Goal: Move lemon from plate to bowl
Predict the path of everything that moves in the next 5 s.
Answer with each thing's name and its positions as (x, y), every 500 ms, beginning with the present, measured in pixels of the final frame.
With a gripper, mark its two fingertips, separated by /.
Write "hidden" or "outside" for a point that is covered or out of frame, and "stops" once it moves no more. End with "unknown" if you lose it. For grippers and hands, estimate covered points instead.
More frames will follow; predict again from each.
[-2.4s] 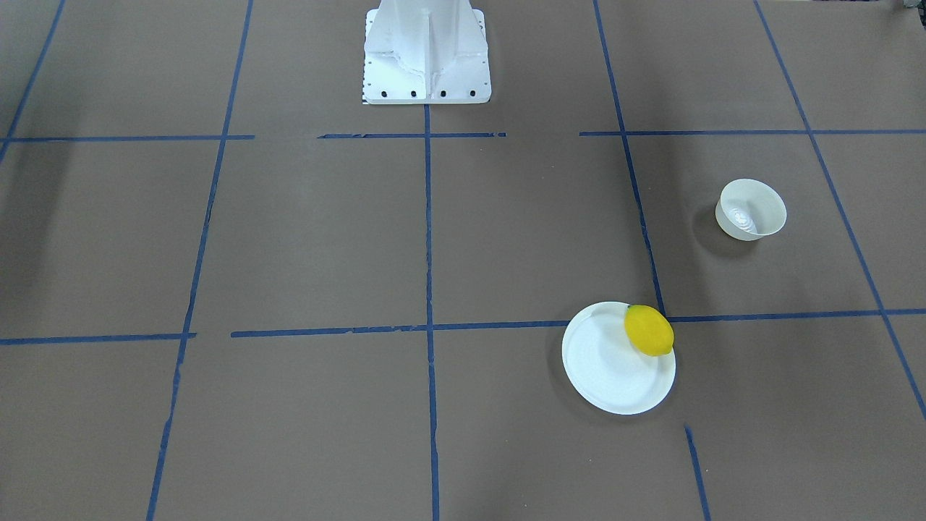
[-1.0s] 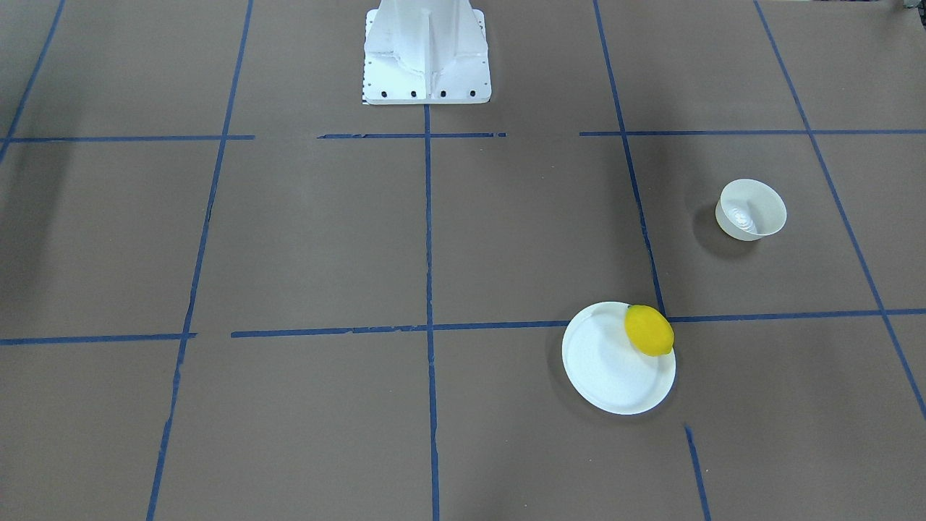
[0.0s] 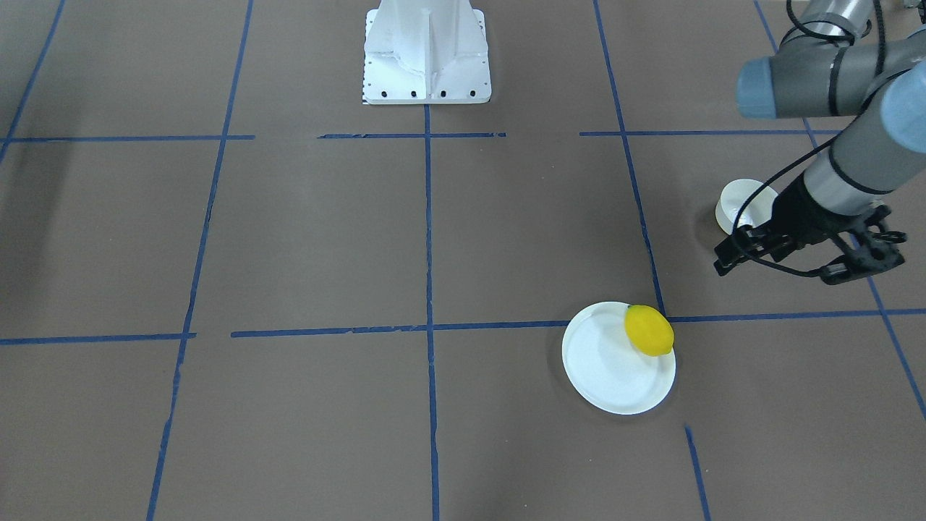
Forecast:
yellow lemon: (650, 330) (650, 330) (650, 330) (650, 330) (677, 326) (706, 322) (736, 310) (777, 247) (792, 209) (778, 201) (770, 204)
robot's left gripper: (774, 257)/(724, 269) (698, 283)/(652, 298) (673, 310)/(631, 330) (667, 321)/(628, 342) (660, 330)/(630, 345) (685, 337)/(655, 353) (746, 308)/(708, 316) (790, 239)/(752, 240) (803, 208)/(768, 209) (784, 207)/(751, 208) (777, 206)/(743, 207)

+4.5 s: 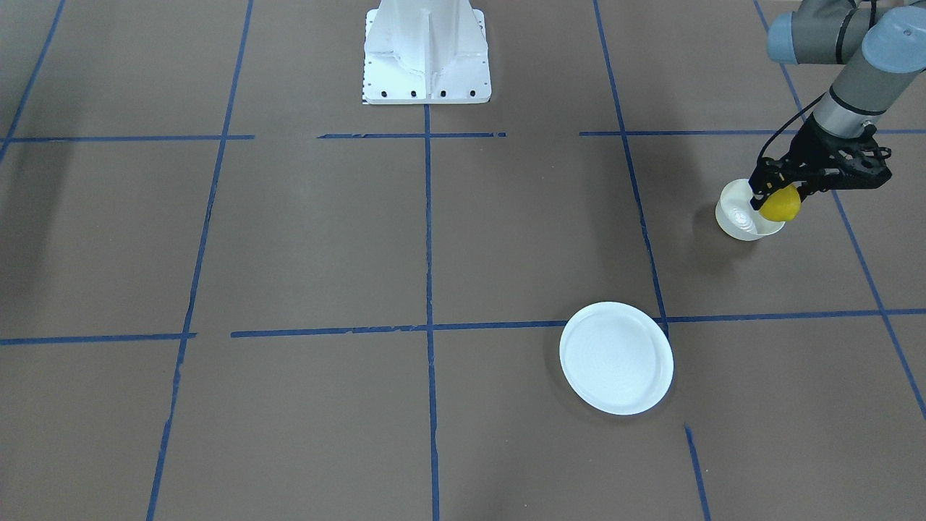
yellow lemon: (778, 201) (770, 204) (762, 207) stops
robot's left gripper: (784, 207)/(751, 208) (777, 206)/(744, 207) (778, 200)/(734, 200) (800, 195)/(753, 191) outside/(877, 177) outside outside stops

